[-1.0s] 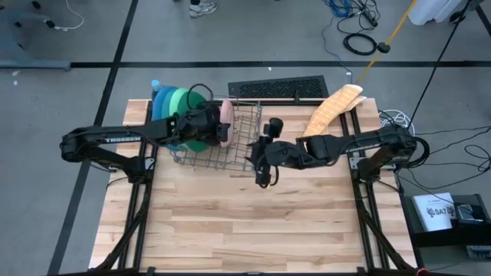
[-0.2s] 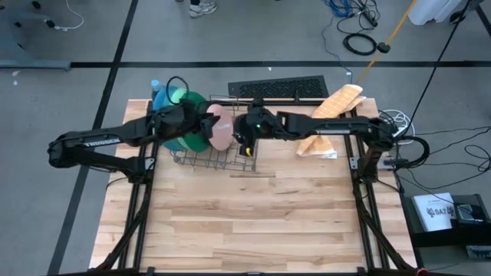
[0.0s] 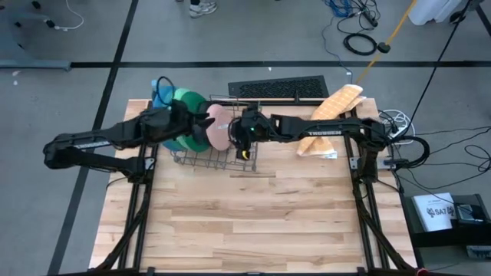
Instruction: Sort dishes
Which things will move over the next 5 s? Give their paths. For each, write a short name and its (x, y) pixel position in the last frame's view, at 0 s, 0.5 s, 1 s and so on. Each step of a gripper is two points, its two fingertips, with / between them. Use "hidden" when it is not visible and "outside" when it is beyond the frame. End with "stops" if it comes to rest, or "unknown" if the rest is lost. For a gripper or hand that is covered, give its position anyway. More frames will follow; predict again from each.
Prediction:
robot's left gripper: (210, 114)/(216, 118) (200, 119)/(204, 126) (190, 129)/(191, 133) (182, 144)/(182, 144) (187, 158)/(187, 158) (191, 163)/(191, 163) (191, 166)/(191, 166) (193, 171)/(193, 171) stops
robot's right gripper: (229, 138)/(231, 129) (227, 164)/(227, 155) (233, 161)/(232, 158) (265, 159)/(265, 159) (302, 157)/(302, 157) (306, 158)/(306, 158) (311, 159)/(311, 159) stops

